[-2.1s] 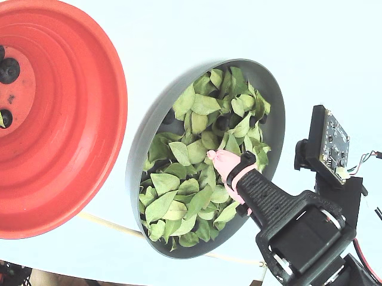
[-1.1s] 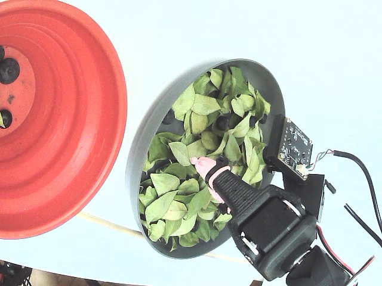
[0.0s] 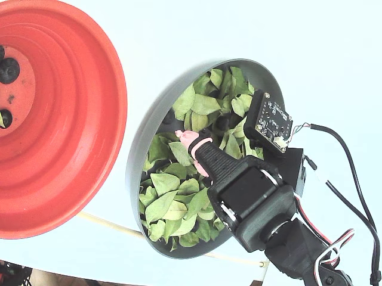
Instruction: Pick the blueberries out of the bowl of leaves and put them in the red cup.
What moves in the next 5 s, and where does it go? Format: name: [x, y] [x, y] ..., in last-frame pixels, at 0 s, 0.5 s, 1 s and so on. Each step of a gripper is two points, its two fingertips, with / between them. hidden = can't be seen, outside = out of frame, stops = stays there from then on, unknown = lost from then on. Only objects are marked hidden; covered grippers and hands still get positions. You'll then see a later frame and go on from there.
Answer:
dark blueberry: [168, 117] [168, 117] [168, 117] [168, 117] [168, 117] [167, 117] [167, 117] [167, 117] [168, 118] [176, 116] [185, 118]
gripper: [195, 150]/[191, 143] [188, 141]/[184, 133] [187, 132]/[184, 124] [179, 130]/[176, 121] [179, 125]/[177, 116] [174, 125]/[173, 114] [171, 121]/[170, 113] [170, 120]/[169, 116] [170, 122]/[169, 119] [185, 118]/[185, 115] [194, 120]/[193, 118]

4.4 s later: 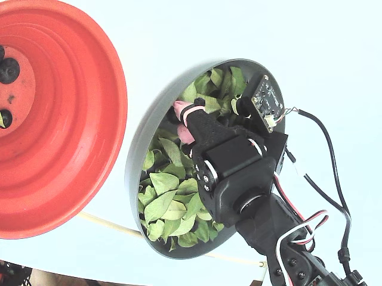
dark blueberry: [174, 116] [183, 117] [186, 120] [174, 108] [154, 86] [134, 65] [124, 42] [121, 20] [119, 5] stops
gripper: [183, 118]/[183, 116] [192, 119]/[192, 117] [196, 122]/[196, 120] [204, 119]/[204, 117] [209, 116]/[209, 114] [216, 111]/[216, 109] [210, 114]/[210, 112] [228, 114]/[226, 109] [243, 121]/[240, 113] [244, 137]/[238, 129] [249, 155]/[242, 148]

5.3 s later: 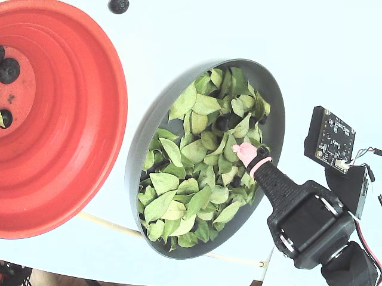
gripper: [254, 156]/[247, 150] [257, 153]/[250, 146] [257, 148]/[250, 142] [249, 145]/[242, 139] [242, 140]/[236, 135] [240, 132]/[233, 126] [235, 127]/[228, 122] [231, 126]/[224, 120] [226, 127]/[220, 121] [226, 126]/[220, 121] [226, 127]/[223, 124]

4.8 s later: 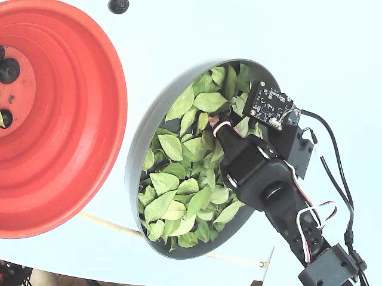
gripper: [226, 126]/[223, 124] [225, 126]/[222, 124] [223, 132]/[220, 130] [231, 130]/[229, 128] [236, 129]/[233, 126] [250, 133]/[245, 128] [254, 126]/[249, 122] [248, 122]/[244, 117] [244, 119]/[240, 114] [243, 115]/[238, 108] [239, 116]/[234, 109]

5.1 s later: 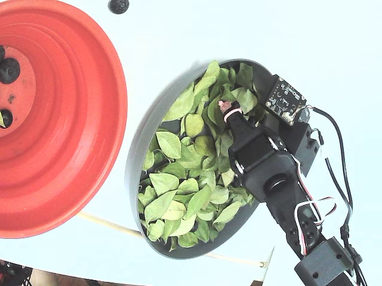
gripper: [236, 118]/[230, 111] [232, 117]/[227, 111] [232, 116]/[230, 112] [232, 118]/[229, 115] [238, 119]/[236, 116] [243, 120]/[240, 117] [243, 118]/[241, 115] [243, 121]/[240, 118] [242, 120]/[238, 117] [238, 117]/[235, 114] [230, 117]/[226, 114]

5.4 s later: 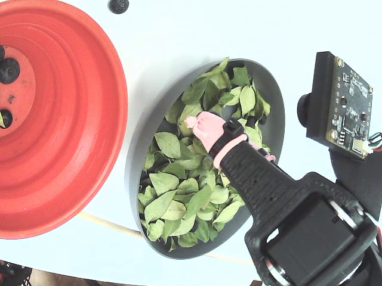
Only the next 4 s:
dark blueberry: [206, 122] [169, 137] [132, 153] [104, 163] hidden hidden hidden hidden hidden
gripper: [212, 124]/[207, 121] [183, 132]/[177, 129] [142, 151]/[134, 149] [125, 164]/[110, 161] [148, 169]/[134, 165] [173, 174]/[163, 170] [216, 172]/[209, 168] [231, 184]/[225, 179] [245, 194]/[240, 190]

